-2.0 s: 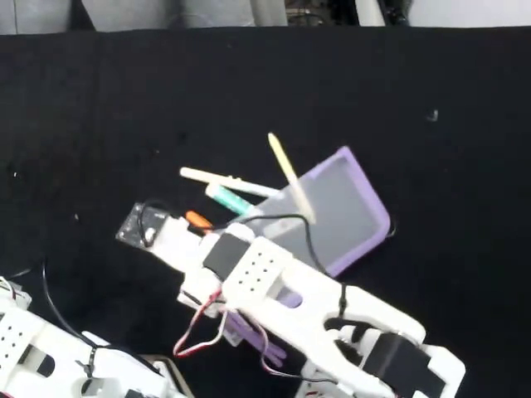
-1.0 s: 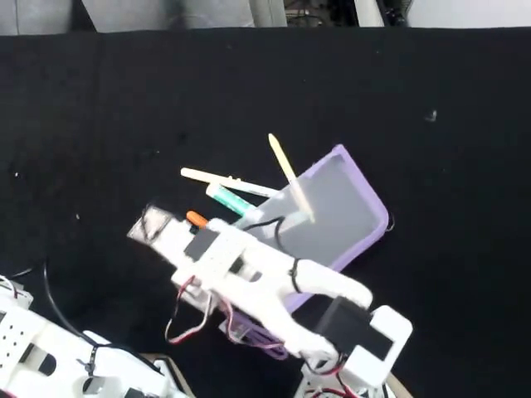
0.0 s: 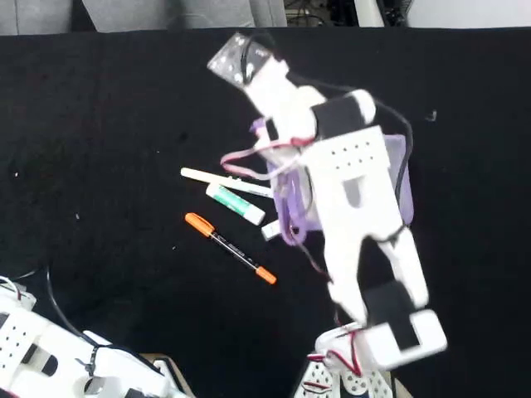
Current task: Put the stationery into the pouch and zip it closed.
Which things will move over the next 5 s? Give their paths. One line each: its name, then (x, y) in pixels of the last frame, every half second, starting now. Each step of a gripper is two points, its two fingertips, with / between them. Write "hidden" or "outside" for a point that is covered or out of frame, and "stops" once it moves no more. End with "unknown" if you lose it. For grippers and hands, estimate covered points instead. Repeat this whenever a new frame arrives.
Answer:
purple mesh zipper pouch: (341, 182) (308, 178) (298, 193) (288, 208) (285, 215) (286, 216) (285, 219) (278, 226) (267, 235) (271, 234) (275, 234)
right gripper: (285, 162)/(292, 158) (238, 168)/(245, 163) (245, 200)/(255, 189) (253, 231)/(266, 215) (243, 251)/(258, 231) (221, 262)/(237, 241) (206, 275)/(222, 253) (201, 289)/(215, 267) (197, 303)/(211, 281) (200, 299)/(210, 283) (202, 295)/(209, 285)

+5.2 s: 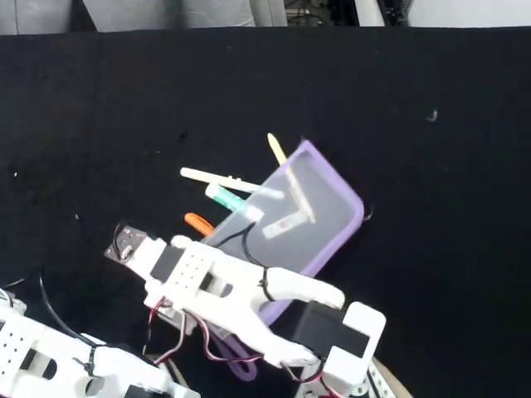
purple mesh zipper pouch: (276, 234) (294, 217) (312, 200) (322, 195) (327, 201) stops
left gripper: (10, 315)/(17, 320) (10, 315)/(17, 320) (10, 315)/(17, 320) (19, 304)/(26, 308) (49, 273)/(60, 276) (114, 229)/(137, 235) (197, 207)/(227, 221) (221, 217)/(251, 240) (213, 227)/(245, 244) (225, 239)/(255, 266) (233, 232)/(264, 267)
right gripper: (203, 294)/(209, 286) (228, 265)/(234, 258) (252, 235)/(259, 229) (273, 236)/(279, 231) (286, 257)/(292, 252) (282, 264)/(288, 258) stops

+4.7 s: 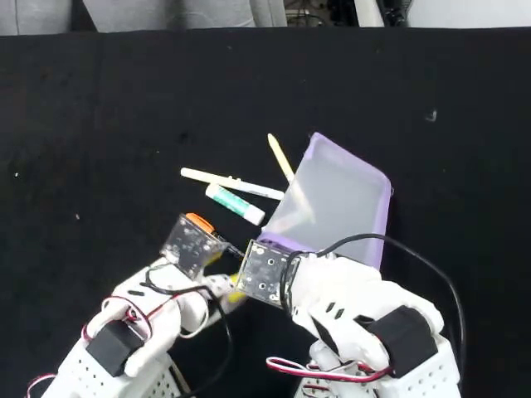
purple mesh zipper pouch: (329, 203) (329, 203) (328, 204) (327, 204) (327, 203) (327, 203) (323, 201) (319, 200) (315, 198) (288, 186) (256, 175)
left gripper: (230, 244)/(259, 274) (235, 224)/(267, 262) (218, 209)/(257, 239) (211, 202)/(253, 228) (219, 206)/(260, 235) (227, 210)/(264, 239) (235, 211)/(259, 231) (243, 213)/(253, 222) (241, 211)/(246, 216) (213, 199)/(219, 205) (181, 187)/(186, 192)
right gripper: (282, 264)/(288, 258) (282, 264)/(288, 258) (282, 264)/(288, 258) (282, 265)/(288, 259) (282, 265)/(288, 259) (282, 264)/(288, 259) (282, 264)/(288, 258) (282, 264)/(288, 258) (283, 259)/(296, 247) (290, 249)/(310, 233) (304, 242)/(325, 225)

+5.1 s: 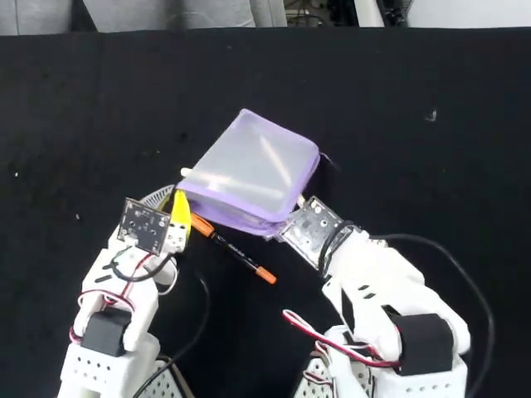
purple mesh zipper pouch: (251, 173) (230, 171) (230, 171) (230, 171) (230, 171) (229, 170) (228, 165) (229, 161) (236, 162) (244, 162) (250, 167)
left gripper: (175, 185)/(180, 190) (154, 179)/(159, 184) (154, 179)/(159, 184) (154, 179)/(159, 184) (154, 179)/(159, 184) (154, 179)/(159, 184) (156, 179)/(161, 184) (162, 181)/(168, 186) (172, 183)/(179, 187) (182, 187)/(188, 191) (192, 192)/(222, 206)
right gripper: (307, 241)/(328, 224) (327, 233)/(348, 216) (295, 249)/(318, 231) (288, 247)/(305, 234) (281, 246)/(292, 238) (284, 236)/(292, 231) (301, 221)/(309, 216) (303, 221)/(310, 216) (283, 230)/(290, 224) (278, 231)/(285, 226) (278, 231)/(285, 226)

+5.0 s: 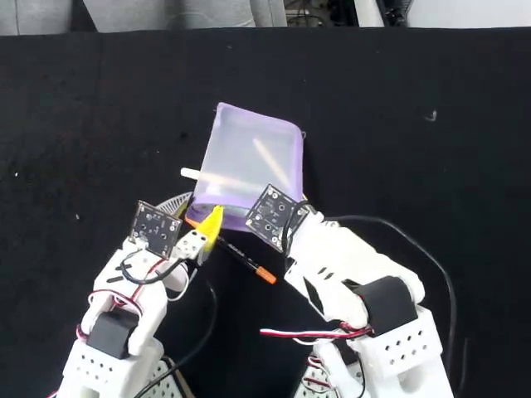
purple mesh zipper pouch: (250, 167) (254, 167) (261, 166) (282, 166) (286, 175) (291, 185) (291, 188) (274, 161) (239, 152) (177, 148) (117, 152)
left gripper: (192, 192)/(222, 206) (197, 190)/(227, 205) (202, 185)/(228, 201) (212, 173)/(243, 186) (214, 168)/(244, 180) (216, 164)/(244, 175) (217, 165)/(240, 174) (220, 165)/(224, 169) (185, 155)/(190, 158) (123, 150)/(129, 152) (68, 159)/(74, 160)
right gripper: (278, 231)/(285, 226) (278, 231)/(285, 226) (278, 231)/(285, 226) (278, 231)/(285, 226) (283, 243)/(291, 237) (290, 257)/(301, 248) (299, 271)/(319, 255) (301, 265)/(323, 247) (299, 261)/(321, 243) (292, 256)/(314, 237) (268, 247)/(288, 226)

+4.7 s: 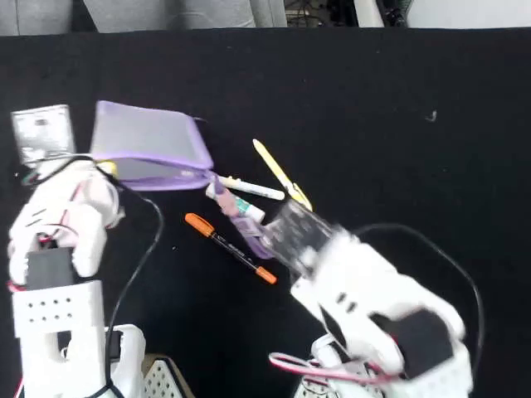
purple mesh zipper pouch: (149, 148) (95, 155) (41, 162) (39, 163) (36, 164) (61, 165) (105, 164) (144, 164) (168, 162) (188, 161) (188, 160)
orange and black marker: (231, 248) (231, 248) (231, 248) (231, 241) (232, 235) (236, 203) (242, 155) (244, 117) (232, 119) (224, 129) (211, 152)
left gripper: (96, 152)/(102, 153) (49, 165)/(55, 165) (2, 177)/(8, 176) (1, 179)/(7, 177) (0, 180)/(6, 179) (22, 178)/(27, 175) (58, 172)/(63, 169) (93, 168)/(97, 164) (119, 169)/(123, 164) (142, 170)/(145, 164) (143, 170)/(146, 164)
right gripper: (289, 253)/(311, 234) (253, 243)/(273, 221) (218, 234)/(236, 209) (215, 228)/(228, 210) (212, 222)/(220, 212) (216, 191)/(223, 184) (225, 143)/(233, 136) (229, 106)/(239, 98) (216, 110)/(231, 98) (207, 123)/(227, 108) (193, 147)/(208, 130)

